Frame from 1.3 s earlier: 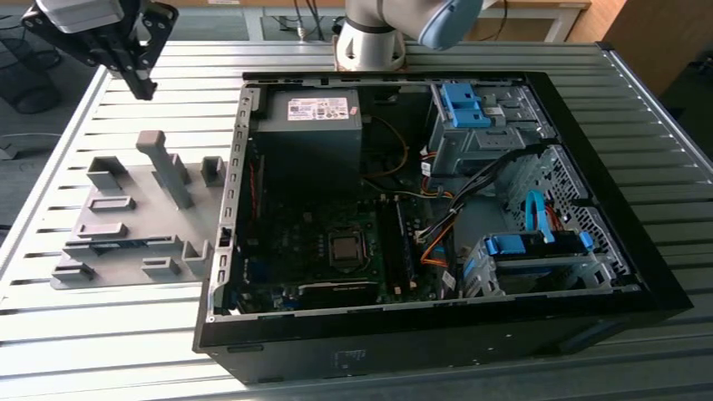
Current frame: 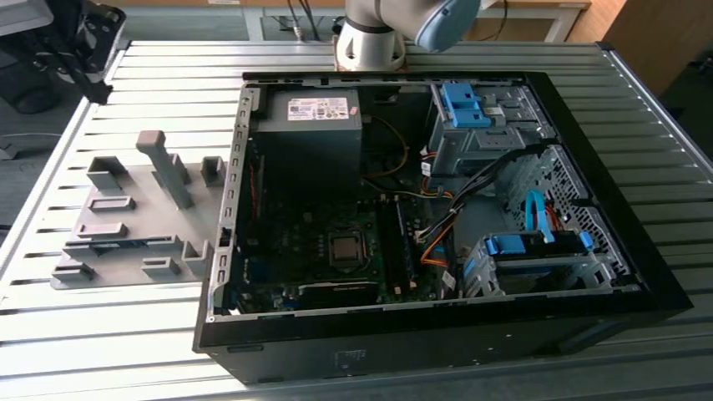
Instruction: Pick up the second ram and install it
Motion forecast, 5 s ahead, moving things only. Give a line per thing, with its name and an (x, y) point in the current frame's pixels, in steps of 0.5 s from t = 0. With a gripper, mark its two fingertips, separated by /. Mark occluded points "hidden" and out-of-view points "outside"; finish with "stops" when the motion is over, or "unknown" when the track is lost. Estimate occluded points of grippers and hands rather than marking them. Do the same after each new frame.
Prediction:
gripper: (105, 102)/(104, 102) (87, 109)/(86, 109) (67, 114)/(67, 114) (56, 115)/(55, 115) stops

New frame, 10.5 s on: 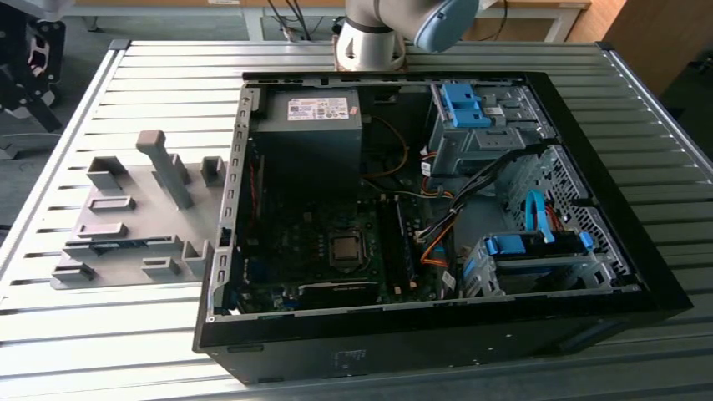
gripper: (56, 131)/(56, 131) (57, 132)/(57, 132) (58, 133)/(58, 133) (59, 134)/(59, 134) (61, 136)/(61, 136) (62, 138)/(62, 138) (62, 141)/(62, 141) (59, 145)/(58, 146) (63, 144)/(54, 158) (64, 150)/(53, 168) (66, 155)/(55, 173)

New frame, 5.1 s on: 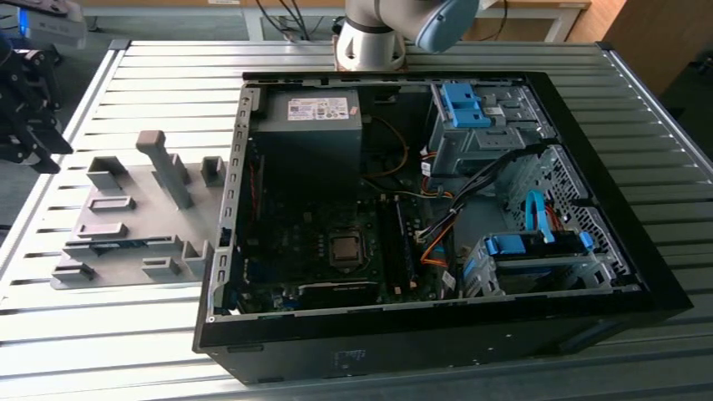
gripper: (67, 157)/(56, 174) (68, 166)/(57, 184) (70, 176)/(60, 194) (72, 182)/(63, 201) (73, 183)/(63, 201) (75, 186)/(66, 204) (78, 189)/(68, 207) stops

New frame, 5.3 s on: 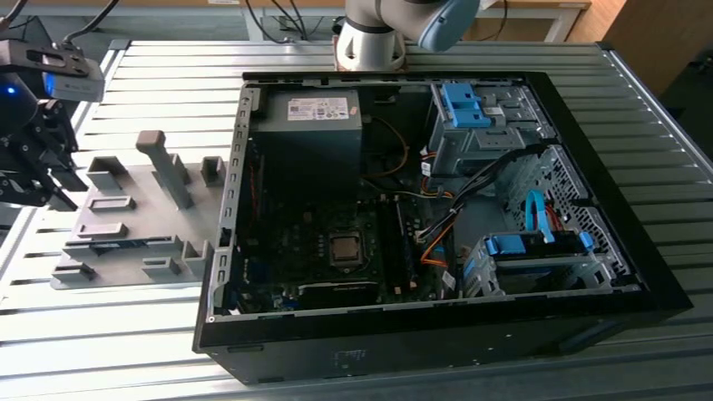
gripper: (81, 193)/(72, 211) (83, 197)/(74, 215) (86, 202)/(78, 220) (89, 206)/(81, 224) (91, 210)/(83, 227) (92, 214)/(85, 231) (95, 218)/(88, 236) (96, 218)/(88, 236) (96, 218)/(88, 236) (98, 219)/(91, 237) (101, 223)/(94, 240)

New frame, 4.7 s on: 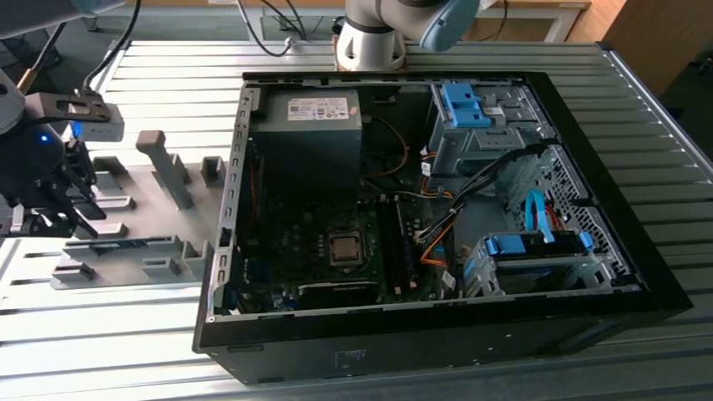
gripper: (99, 221)/(92, 238) (103, 225)/(96, 242) (106, 228)/(99, 245) (108, 231)/(102, 248) (109, 232)/(103, 249) (113, 235)/(107, 252) (115, 237)/(110, 253) (115, 240)/(111, 252) stops

